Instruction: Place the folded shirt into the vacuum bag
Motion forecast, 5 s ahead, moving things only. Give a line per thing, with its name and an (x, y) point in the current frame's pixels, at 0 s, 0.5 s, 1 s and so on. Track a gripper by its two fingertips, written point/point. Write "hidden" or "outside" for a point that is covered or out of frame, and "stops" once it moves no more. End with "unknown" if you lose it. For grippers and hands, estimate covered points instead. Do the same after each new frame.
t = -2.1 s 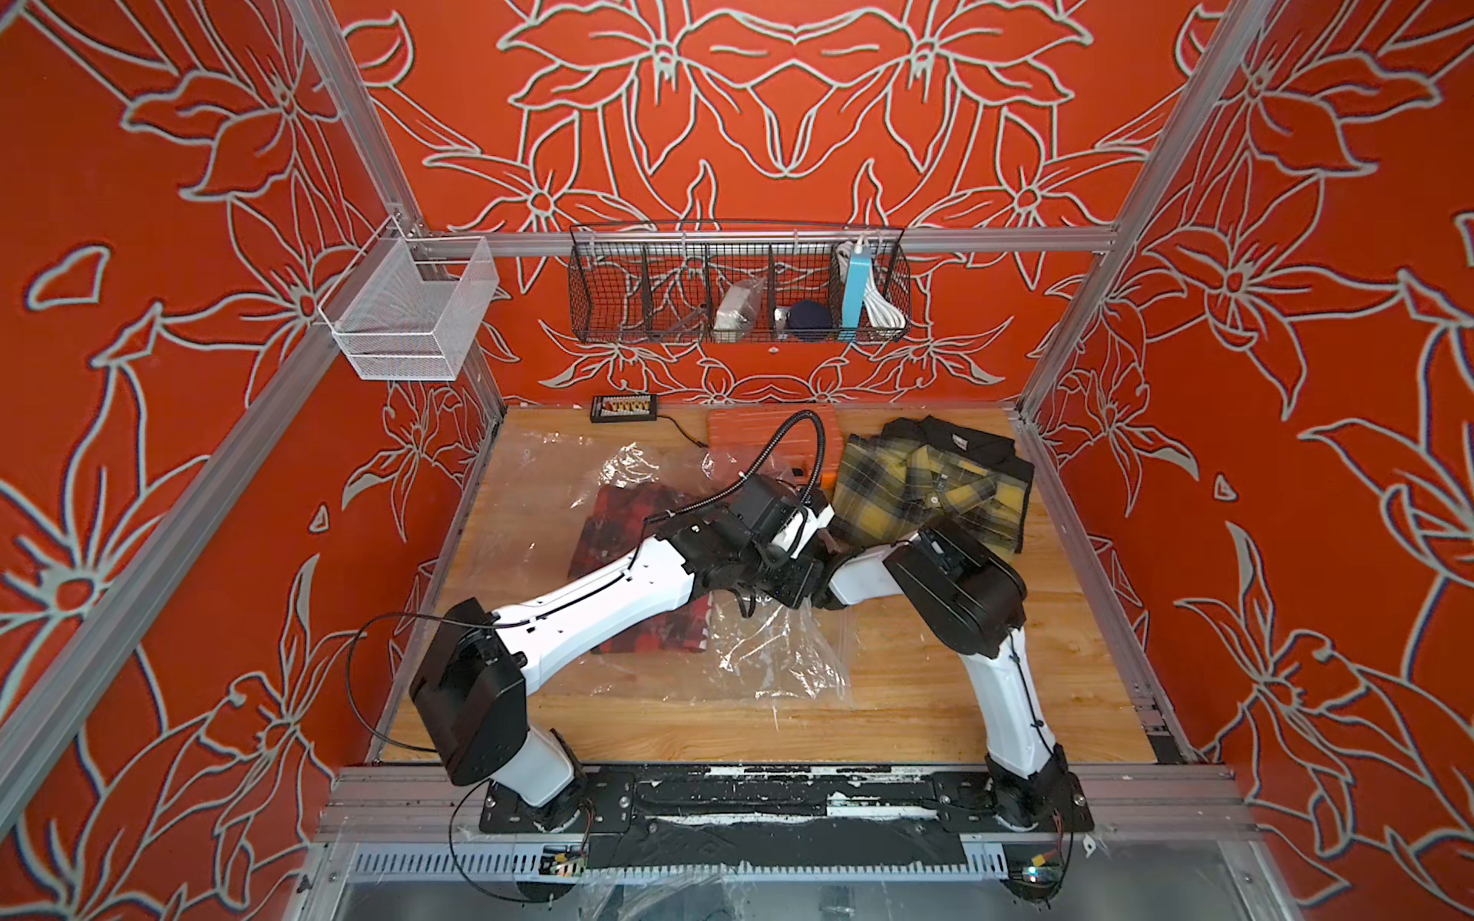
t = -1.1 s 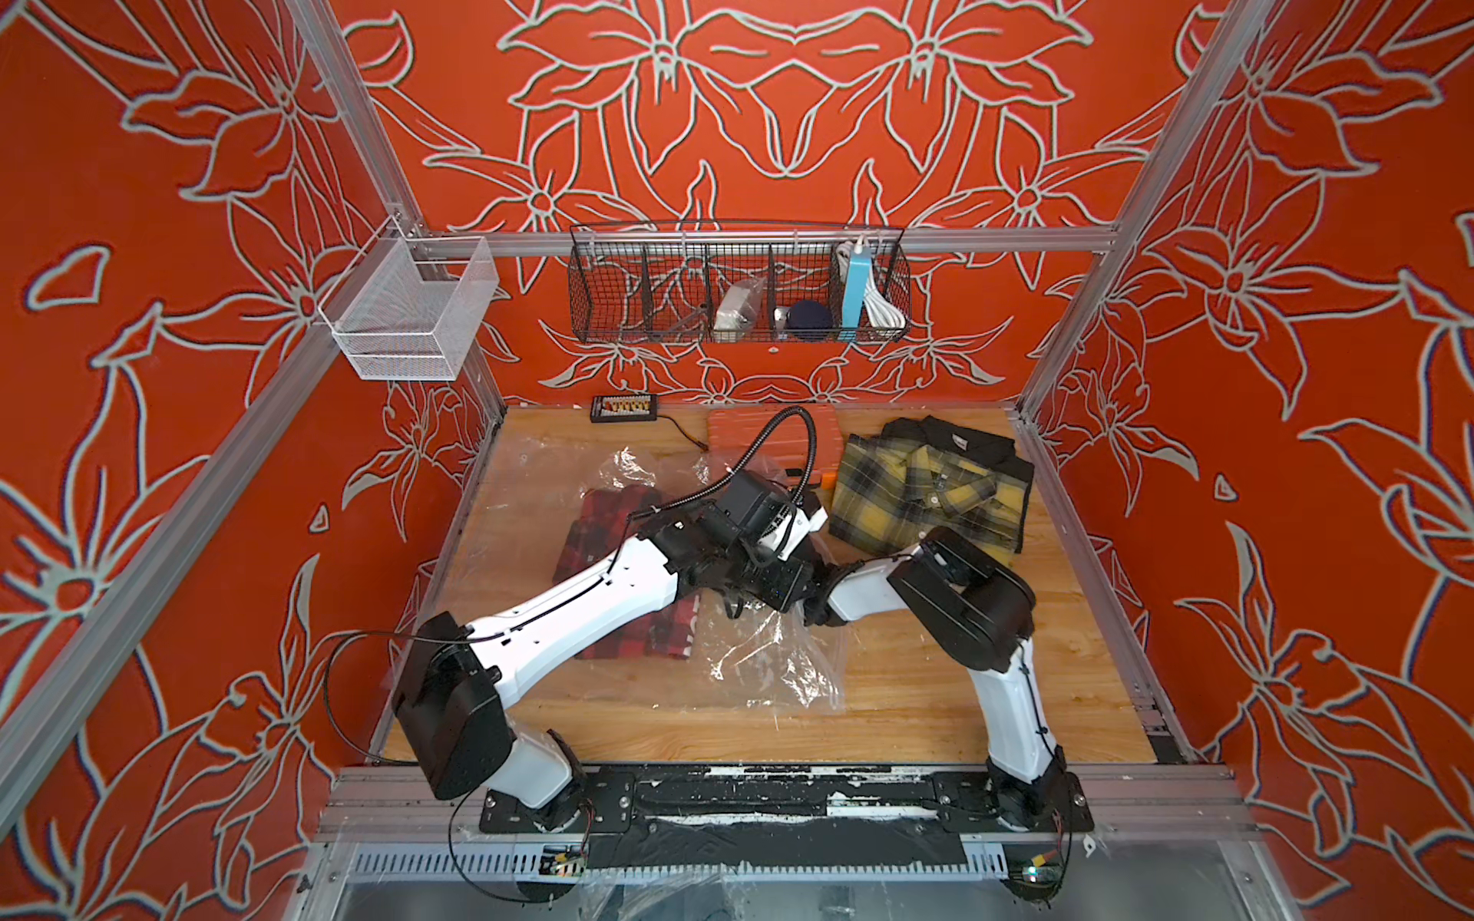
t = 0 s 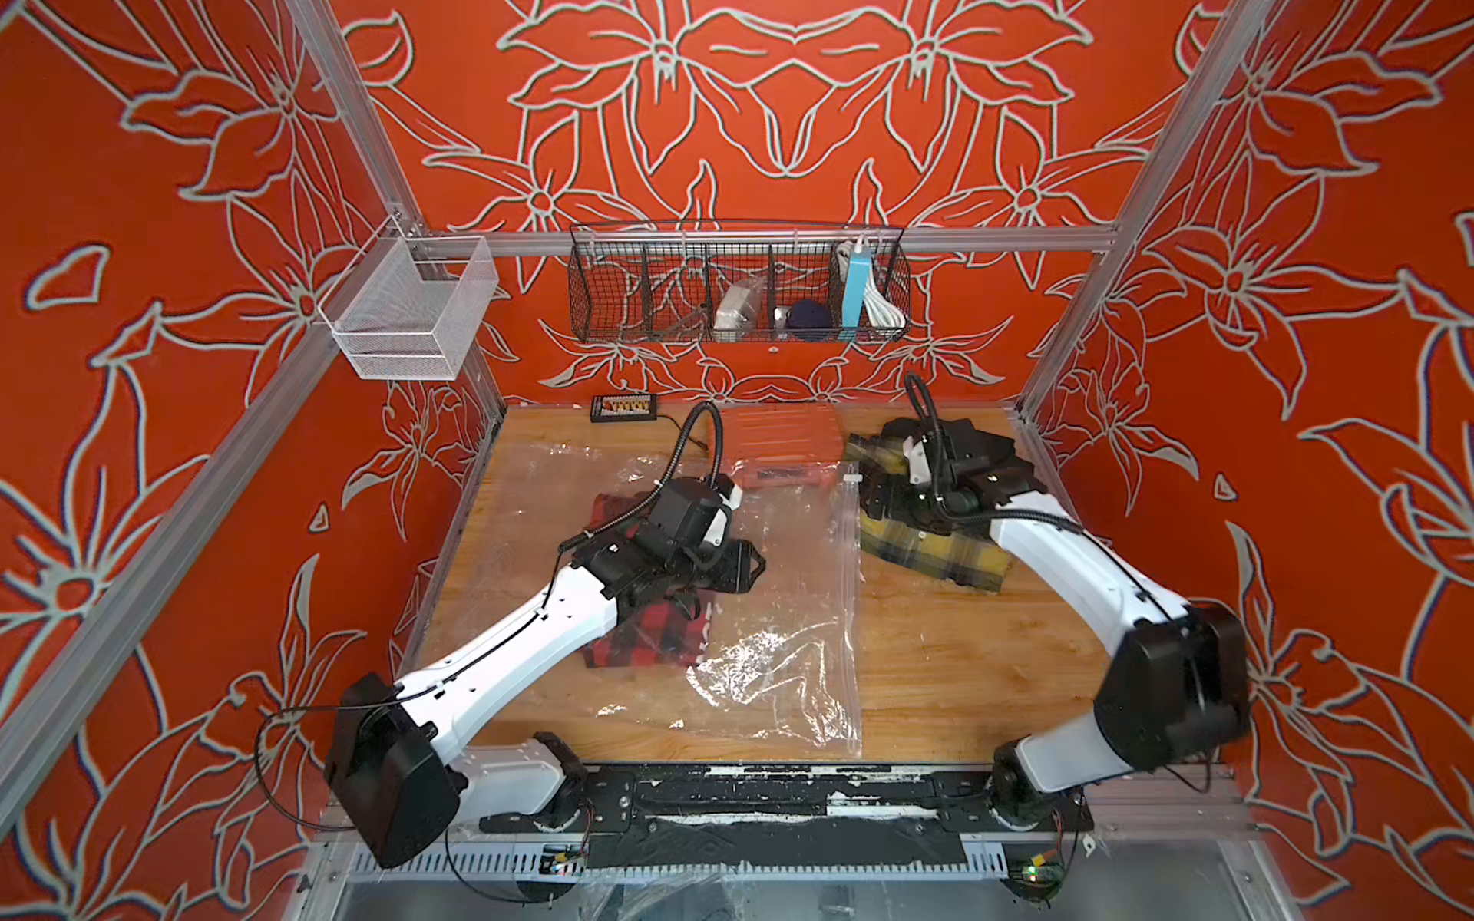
clear plastic vacuum bag: (661, 594) (661, 594) (664, 591) (680, 579) (687, 571) (686, 569) (675, 557) (666, 548) stops
red plaid shirt: (640, 578) (640, 578) (645, 574) (663, 557) (674, 544) (670, 541) (660, 519) (651, 502) stops
left gripper: (755, 583)/(765, 562) (774, 615)/(778, 601) (745, 630)/(753, 619) (710, 618)/(719, 606) (700, 591)/(709, 579) (722, 598)/(732, 586) (695, 584)/(705, 571) (671, 571)/(682, 557) (686, 564)/(694, 547) (733, 567)/(740, 544) (769, 581)/(777, 561)
right gripper: (864, 507)/(861, 484) (834, 490)/(831, 479) (847, 495)/(843, 484) (880, 527)/(877, 515) (896, 577)/(891, 565) (884, 584)/(880, 572) (860, 602)/(855, 591) (841, 612)/(836, 600) (851, 577)/(844, 561) (869, 533)/(862, 517) (874, 526)/(867, 511)

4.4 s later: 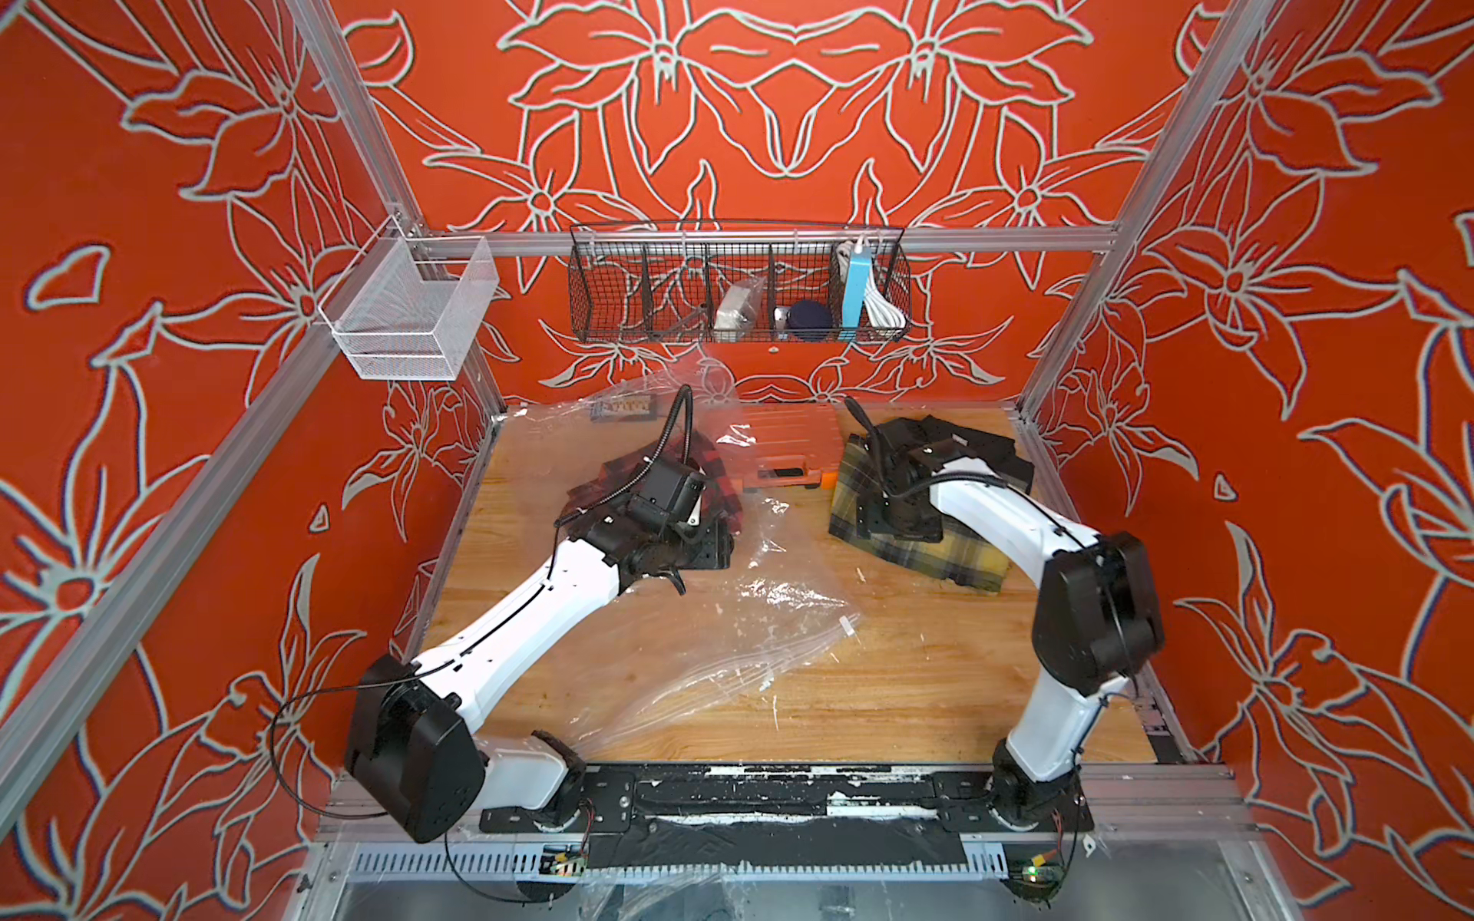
yellow plaid shirt: (928, 509) (935, 511) (942, 513) (931, 532) (910, 564) (888, 595) stops
black shirt: (949, 477) (949, 478) (949, 479) (943, 488) (932, 502) (921, 517) stops
left gripper: (726, 564)/(732, 541) (762, 579)/(770, 557) (798, 593)/(807, 574) (802, 600)/(810, 582) (782, 601)/(790, 585) (763, 603)/(770, 588) (776, 601)/(785, 588) (803, 595)/(815, 584) (822, 601)/(835, 593) (813, 596)/(826, 588) (795, 583)/(807, 573)
right gripper: (868, 534)/(861, 518) (873, 527)/(866, 512) (878, 521)/(871, 507) (870, 536)/(863, 522) (853, 566)/(846, 552) (836, 596)/(829, 582) (886, 599)/(880, 585) (940, 603)/(935, 589) stops

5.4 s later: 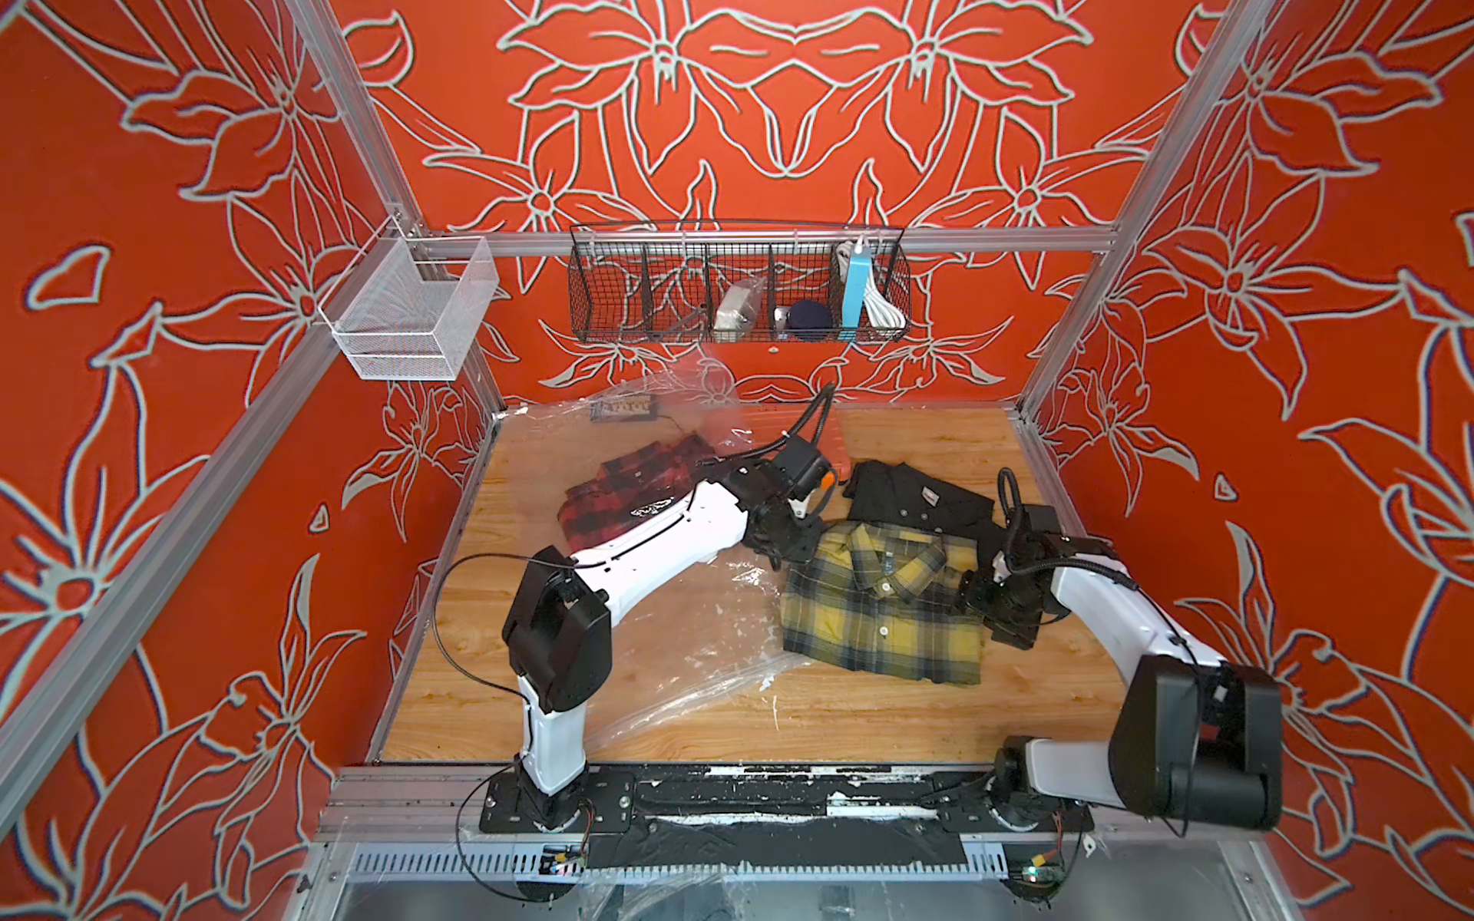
black shirt: (921, 520) (921, 520) (921, 520) (928, 525) (930, 530) (929, 530) (926, 531) (926, 530) (932, 499) (933, 477) (937, 479)
left gripper: (806, 564)/(818, 555) (834, 622)/(850, 617) (838, 619)/(854, 615) (827, 599)/(841, 594) (815, 622)/(829, 617) (809, 624)/(825, 619) (805, 626)/(821, 621) (847, 628)/(863, 621) (844, 651)/(860, 645) (841, 659)/(857, 652) (861, 619)/(877, 612)
right gripper: (967, 610)/(963, 594) (954, 610)/(949, 596) (951, 603)/(947, 589) (967, 587)/(965, 569) (963, 525)/(954, 511) (955, 492)/(944, 479) (957, 486)/(946, 472) (920, 518)/(911, 504) (933, 484)/(923, 472) (944, 454)/(935, 442) (956, 557)/(951, 543)

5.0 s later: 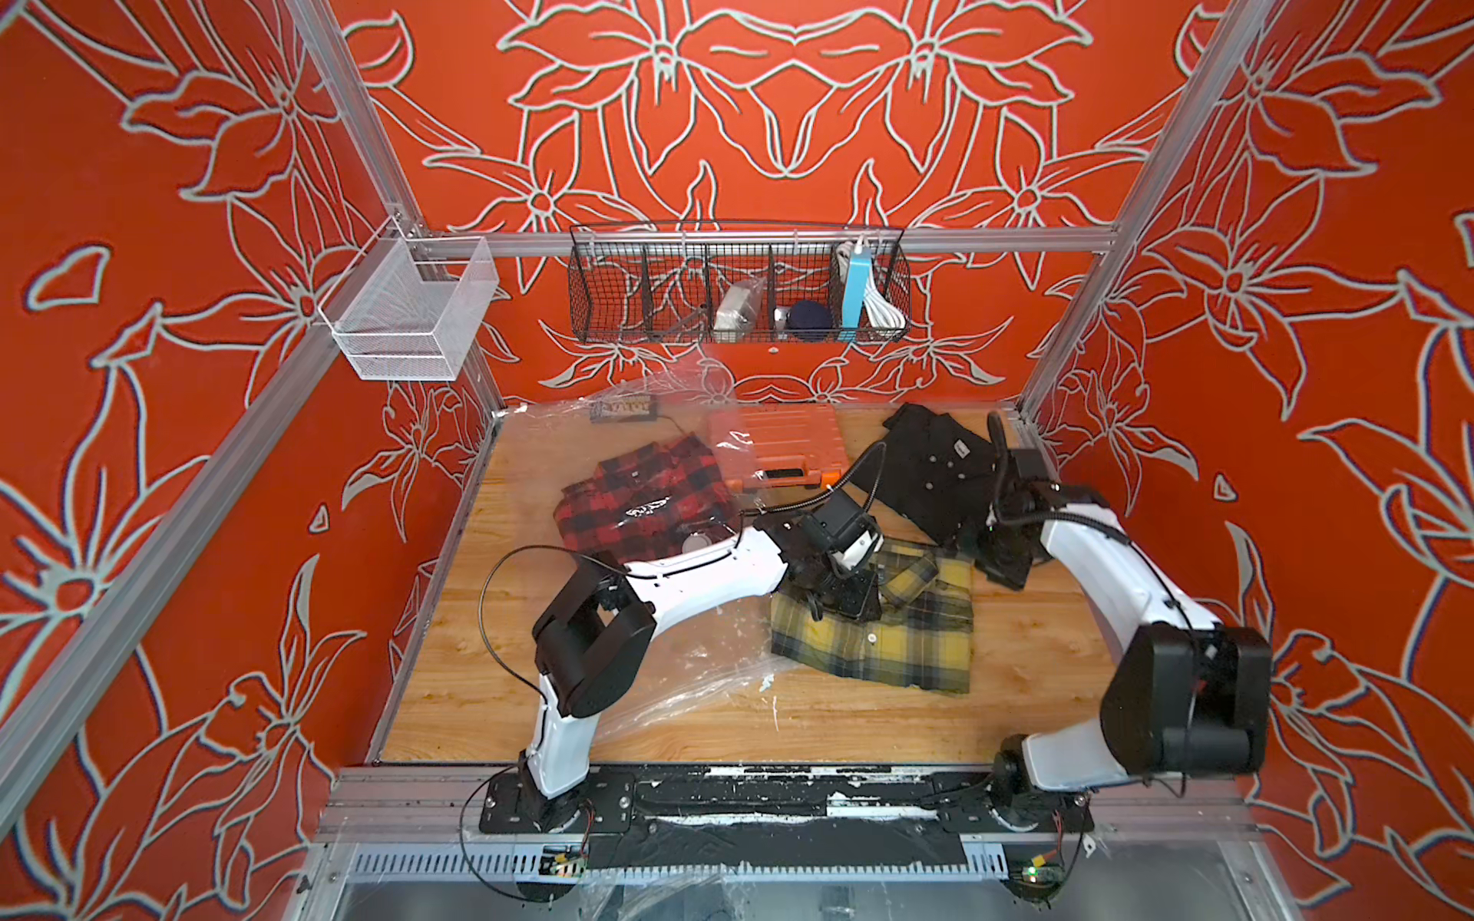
yellow plaid shirt: (873, 612) (873, 615) (879, 608) (884, 601) (873, 602) (861, 604) (850, 606) (880, 587) (778, 589) (793, 577) (824, 560)
left gripper: (861, 619)/(877, 612) (861, 633)/(877, 629) (829, 606)/(843, 599) (799, 587)/(811, 577) (780, 604)/(793, 594) (760, 601)/(771, 590) (739, 599)/(748, 587) (728, 619)/(739, 608) (700, 619)/(709, 596) (717, 635)/(728, 615) (745, 673)/(760, 658)
right gripper: (956, 557)/(951, 543) (947, 615)/(942, 599) (949, 599)/(944, 584) (949, 584)/(945, 570) (911, 591)/(904, 577) (869, 602)/(860, 588) (827, 612)/(815, 599) (889, 585)/(877, 573) (788, 589)/(778, 576) (810, 583)/(801, 570) (836, 563)/(827, 549)

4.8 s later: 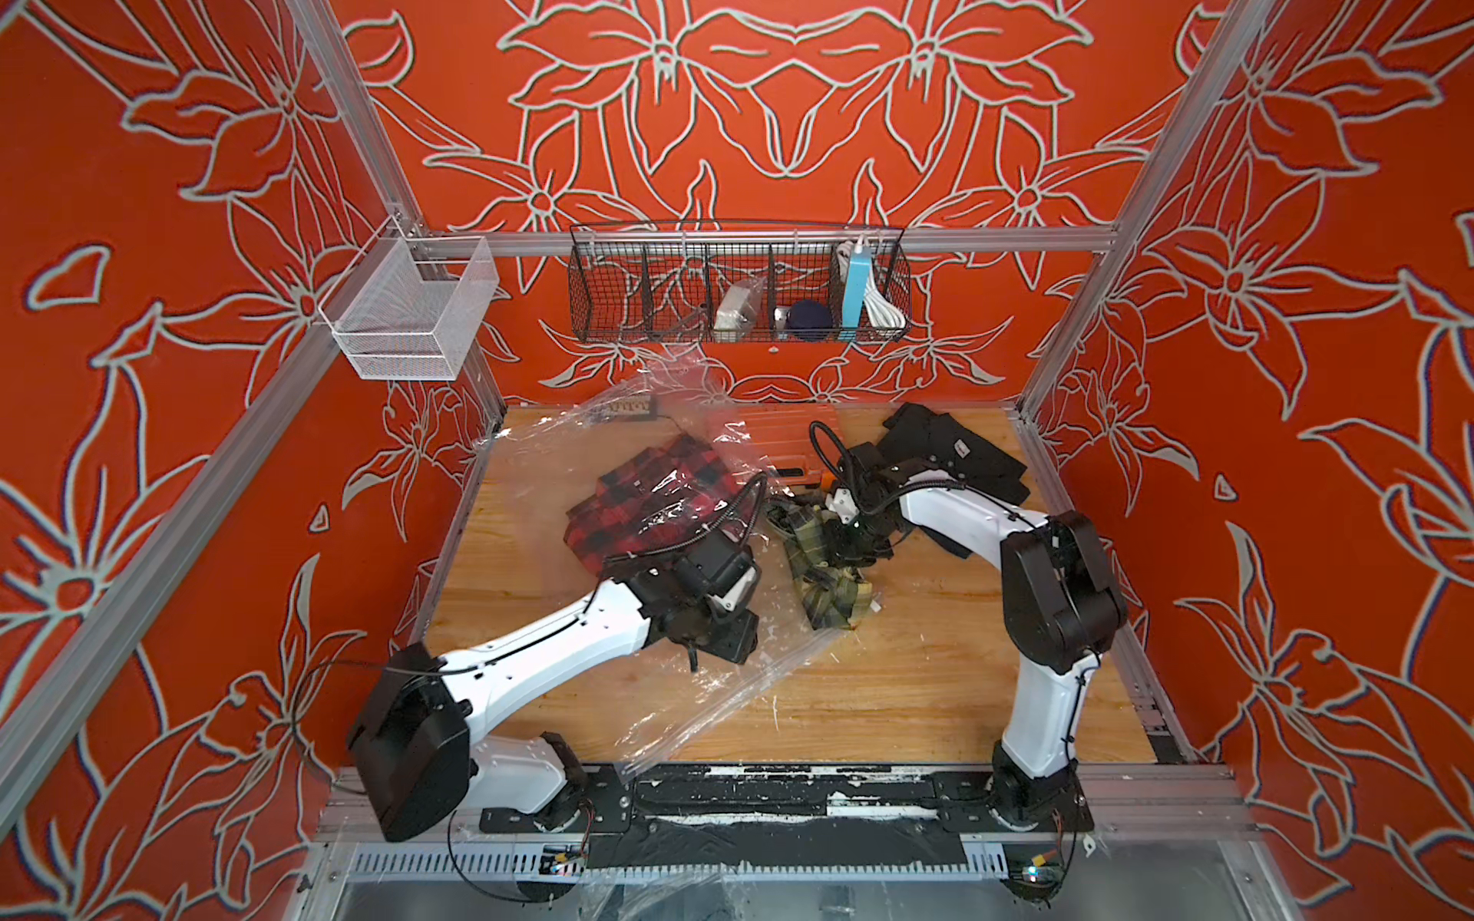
clear plastic vacuum bag: (672, 553) (672, 553) (672, 553) (672, 551) (667, 545) (657, 538) (650, 534) (651, 534) (650, 534) (644, 533) (638, 532)
yellow plaid shirt: (822, 560) (825, 560) (827, 560) (834, 548) (846, 549) (846, 577) (797, 641) (764, 624) (731, 610) (702, 596) (686, 585)
left gripper: (739, 661)/(753, 647) (754, 692)/(771, 673) (763, 699)/(783, 678) (761, 688)/(780, 668) (751, 648)/(766, 626) (740, 598)/(752, 573) (734, 584)/(746, 560) stops
right gripper: (834, 564)/(825, 550) (839, 561)/(830, 547) (841, 560)/(831, 546) (850, 550)/(843, 536) (871, 572)/(863, 556) (876, 622)/(866, 603) (814, 661)/(803, 641) (772, 630)/(762, 611) (740, 613)/(732, 594) (718, 596)/(712, 578) (710, 580)/(705, 562)

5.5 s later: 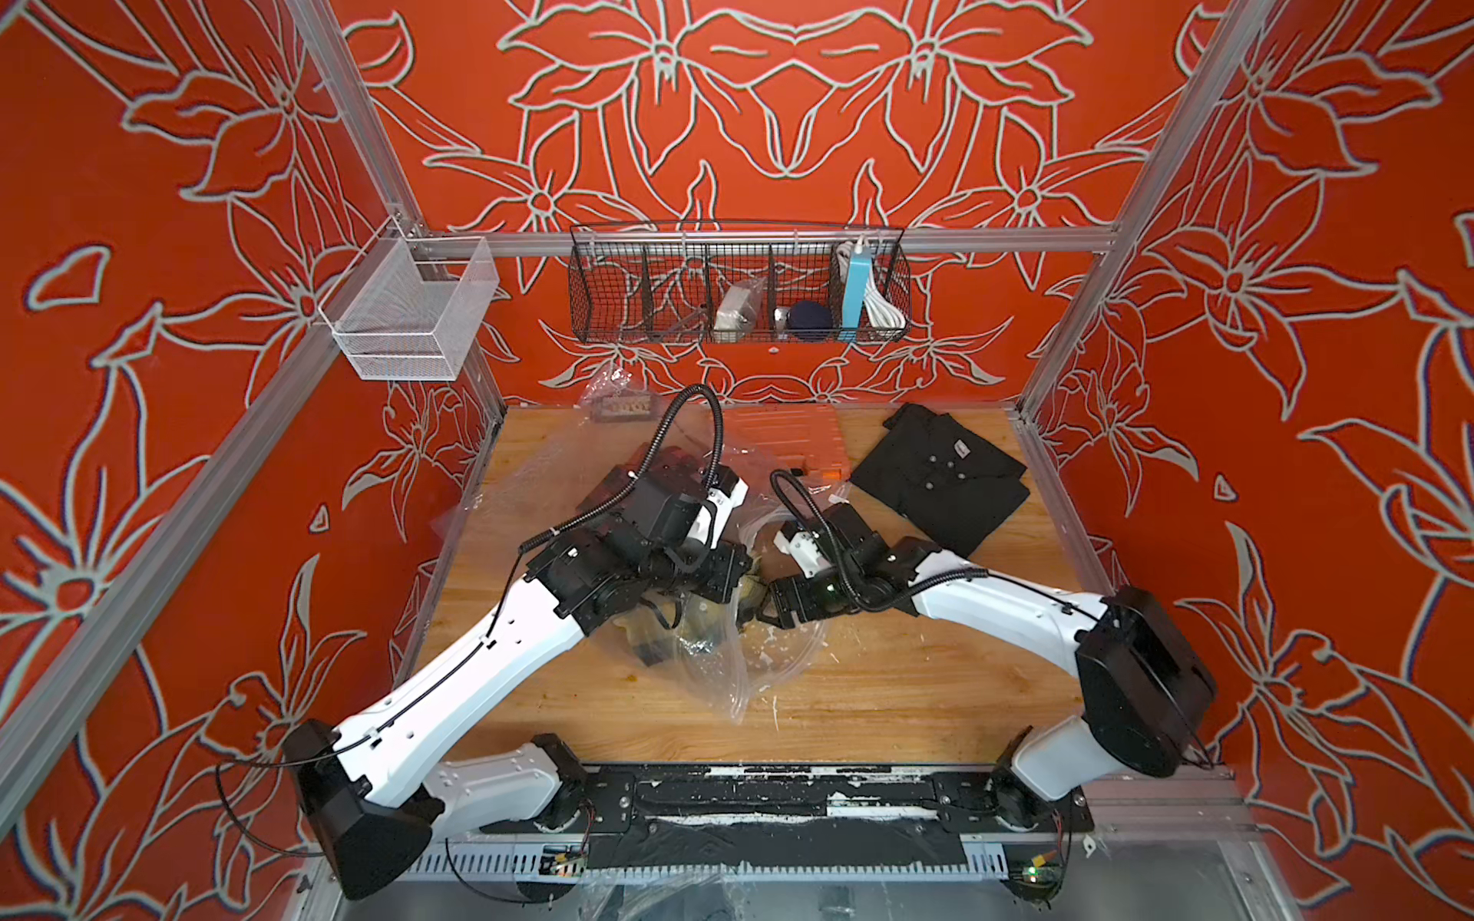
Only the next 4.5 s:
red plaid shirt: (629, 520) (622, 513) (606, 511) (604, 511) (603, 511) (580, 518) (571, 523) (567, 525) (567, 526) (553, 540)
yellow plaid shirt: (684, 592) (677, 589) (666, 578) (664, 578) (663, 578) (652, 564) (642, 553) (638, 548) (638, 548) (621, 540)
left gripper: (732, 596)/(746, 571) (744, 596)/(758, 571) (746, 596)/(760, 571) (748, 595)/(761, 571) (751, 594)/(767, 571) (753, 589)/(767, 569) (758, 586)/(774, 565) (763, 585)/(779, 564) (767, 585)/(785, 564) (775, 581)/(795, 560)
right gripper: (760, 619)/(753, 603) (758, 608)/(753, 589) (758, 569)/(755, 550) (762, 585)/(758, 566) (767, 608)/(762, 589) (751, 571)/(751, 553) (733, 558)/(734, 539) (731, 560)/(733, 541) (733, 564)/(736, 546) (720, 545)/(725, 528)

